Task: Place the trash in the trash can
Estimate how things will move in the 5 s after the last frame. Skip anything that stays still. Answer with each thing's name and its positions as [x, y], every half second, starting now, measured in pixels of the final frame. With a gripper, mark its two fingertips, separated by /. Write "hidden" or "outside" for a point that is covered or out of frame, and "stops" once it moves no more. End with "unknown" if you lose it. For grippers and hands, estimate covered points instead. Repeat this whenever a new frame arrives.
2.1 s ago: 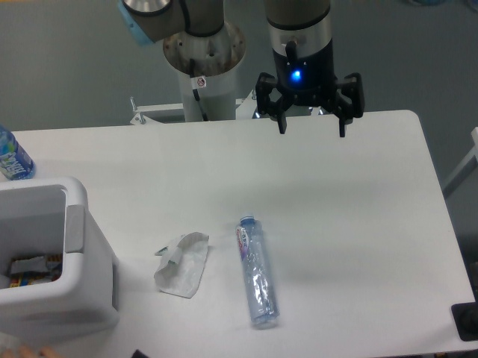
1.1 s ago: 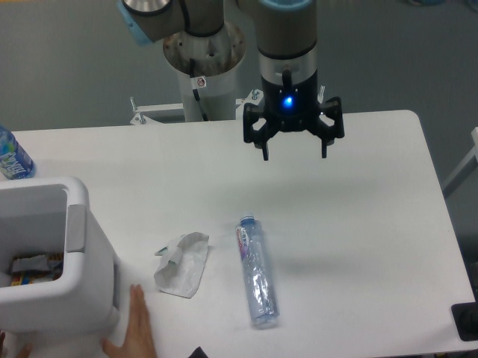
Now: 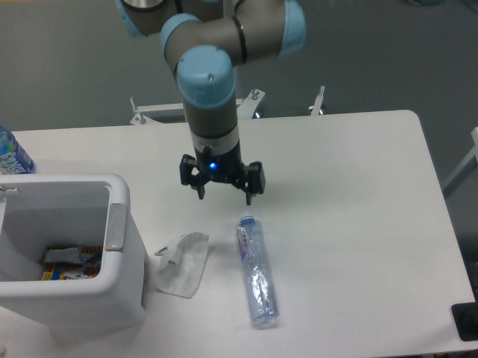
crumpled white wrapper: [182, 264] [182, 264] [182, 264] [182, 265] [185, 269] [214, 269] [227, 270] [238, 260] [206, 247] [139, 232] [86, 231]
gripper: [247, 200]/[204, 196] [226, 222]/[194, 200] [214, 239]/[185, 216] [208, 246]/[181, 222] [201, 243]/[189, 235] [196, 239]/[196, 239] [204, 249]/[204, 249] [217, 254]/[217, 254] [171, 221]/[171, 221] [97, 198]/[97, 198] [50, 204]/[50, 204]

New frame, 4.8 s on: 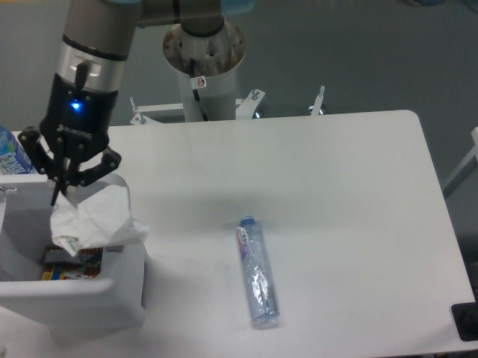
crumpled white wrapper: [95, 222] [67, 250] [81, 275] stops
gripper: [58, 204]/[58, 204] [59, 213]/[6, 196] [71, 212]/[6, 192] [185, 228]/[122, 223] [295, 270]/[243, 282] [311, 288]/[264, 295] [312, 301]/[268, 309] [294, 306]/[251, 312] [286, 308]/[244, 313] [288, 307]/[249, 312] [283, 308]/[256, 312]

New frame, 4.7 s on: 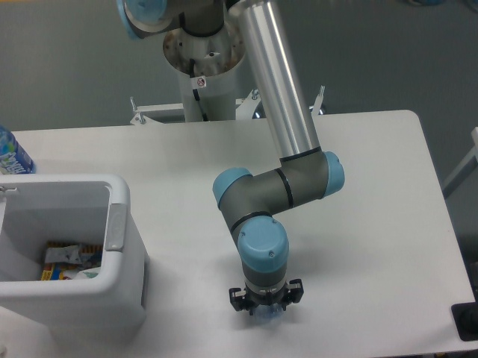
clear plastic bottle: [258, 272] [258, 272] [269, 269] [286, 273] [257, 257] [179, 227] [51, 231] [60, 250] [77, 267] [81, 266] [81, 266]
gripper: [284, 308]/[253, 312] [280, 308]/[255, 311] [292, 306]/[265, 310] [333, 307]/[301, 321] [308, 284]/[272, 301] [213, 239]/[167, 251] [78, 261]/[25, 265] [80, 273]/outside [107, 270]/[27, 279] [259, 250]/[194, 268] [328, 172]/[270, 178]

